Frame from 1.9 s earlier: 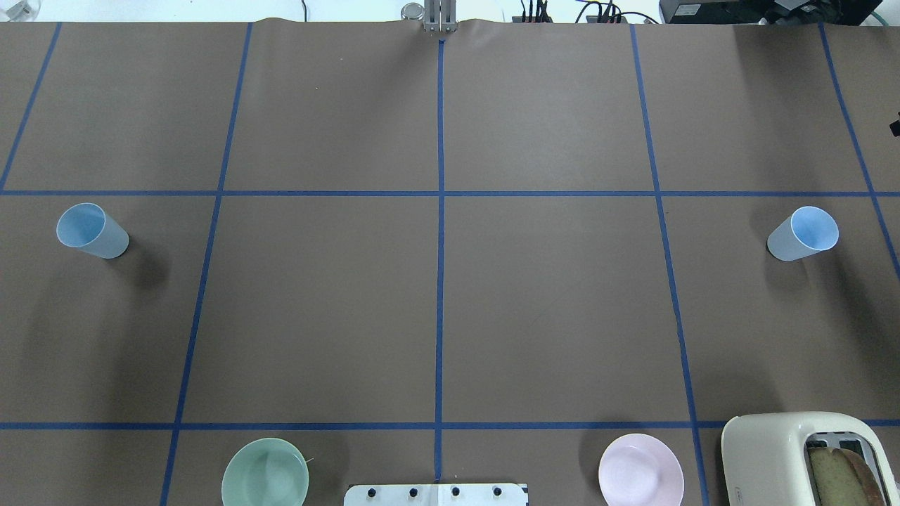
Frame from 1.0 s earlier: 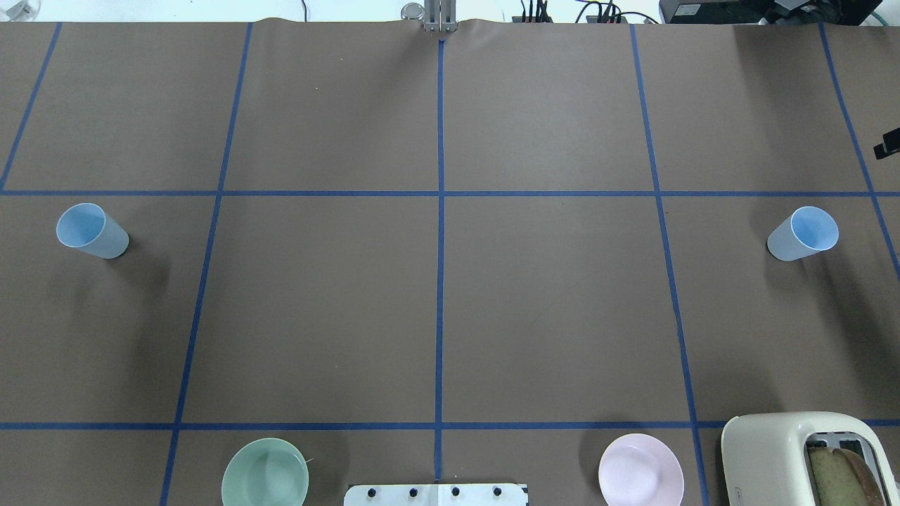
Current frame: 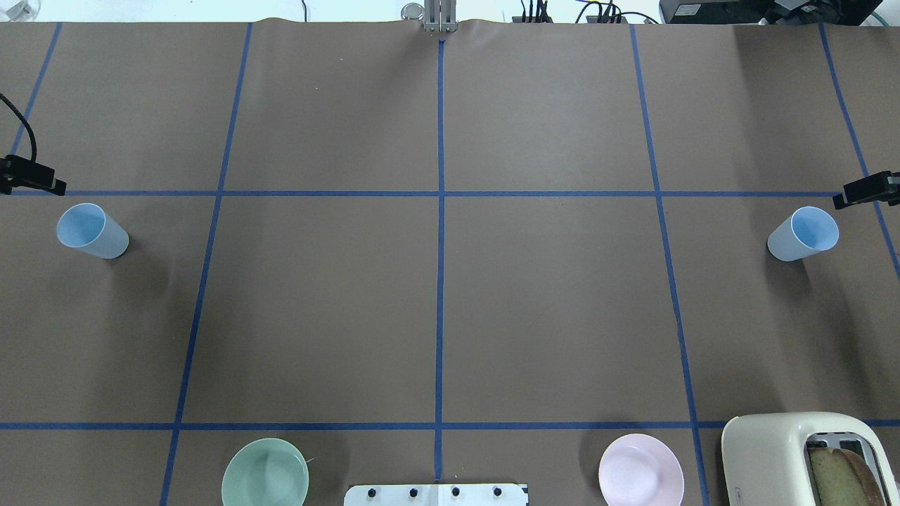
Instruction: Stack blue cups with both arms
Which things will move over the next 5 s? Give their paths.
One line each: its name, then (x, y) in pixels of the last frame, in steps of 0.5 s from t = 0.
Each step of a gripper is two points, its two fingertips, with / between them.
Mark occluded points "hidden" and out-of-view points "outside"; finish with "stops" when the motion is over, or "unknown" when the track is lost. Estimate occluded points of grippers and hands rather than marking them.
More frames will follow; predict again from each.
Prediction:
light blue cup: (93, 232) (93, 232) (93, 232) (93, 232) (93, 232) (93, 232) (93, 232) (98, 230) (107, 229) (175, 200) (295, 219)
light blue cup: (803, 233) (803, 233) (803, 233) (803, 233) (803, 233) (803, 233) (803, 233) (803, 233) (803, 233) (792, 225) (780, 180)
robot's left gripper: (12, 187)/(62, 189) (34, 204)/(82, 208) (36, 209)/(84, 214) (38, 214)/(86, 220) (45, 219)/(92, 226) (48, 220)/(92, 226) (57, 222)/(89, 226) (76, 225)/(78, 226) (85, 224)/(86, 224) (135, 188)/(137, 188) (275, 216)/(276, 216)
robot's right gripper: (838, 200)/(887, 196) (833, 200)/(882, 196) (831, 204)/(880, 200) (830, 208)/(879, 205) (820, 217)/(868, 213) (811, 226)/(858, 221) (810, 229)/(857, 224) (808, 230)/(853, 225) (819, 231)/(825, 230) (810, 224)/(812, 224) (797, 177)/(800, 177)

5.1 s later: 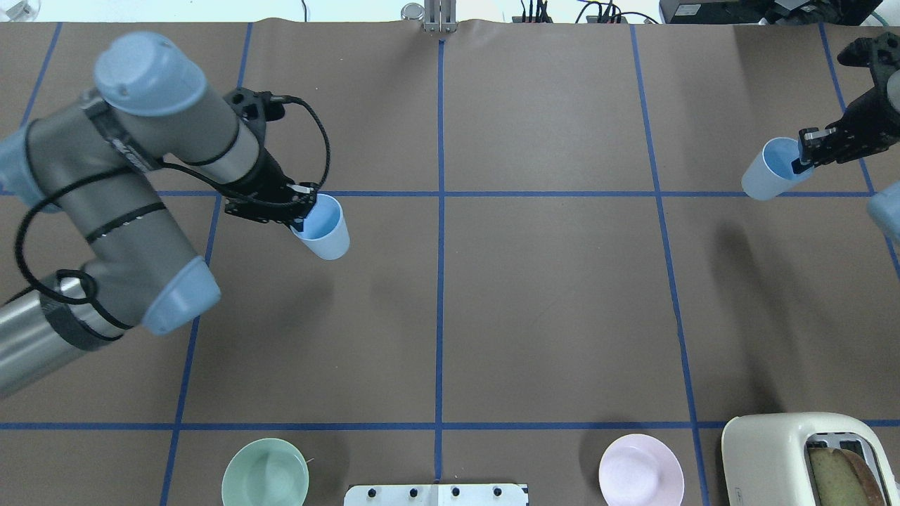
light blue cup: (322, 228) (407, 270) (444, 282) stops
light blue cup: (778, 169) (741, 111) (712, 82) (701, 78) (699, 79) (643, 91) (543, 130) (478, 182) (455, 211) (440, 237) (436, 249)
robot's left gripper: (299, 225)/(301, 225) (390, 270)/(392, 270) (425, 277)/(426, 277) (423, 277)/(425, 277) (417, 275)/(432, 274) (352, 242)/(409, 237) (208, 174)/(263, 177) (55, 141)/(108, 150) outside/(49, 155) outside/(3, 156) outside
robot's right gripper: (794, 164)/(796, 164) (759, 105)/(761, 105) (730, 76)/(733, 77) (723, 76)/(725, 76) (721, 76)/(723, 77) (674, 88)/(677, 88) (567, 133)/(570, 134) (498, 183)/(501, 183) (471, 229)/(473, 230) (460, 246)/(462, 247) (460, 247)/(463, 248)

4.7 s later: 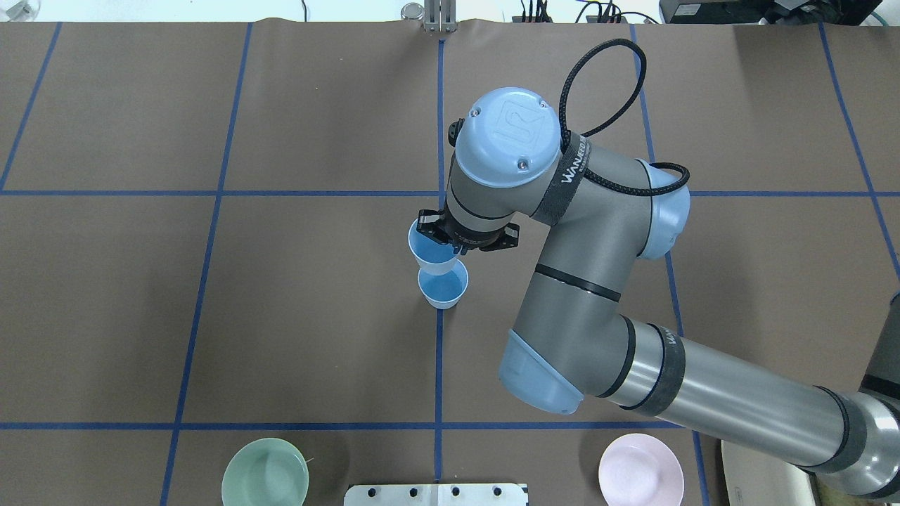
light blue cup: (435, 246) (437, 251) (439, 255) (441, 260) (443, 265) (443, 272) stops
robot's right gripper: (458, 246)/(461, 247) (462, 248)/(465, 248) (464, 255)/(467, 256) (465, 260)/(467, 260) (467, 263)/(469, 263) (461, 261)/(471, 262) (468, 229)/(516, 235) (643, 135)/(703, 131) (839, 99)/(897, 88) outside outside

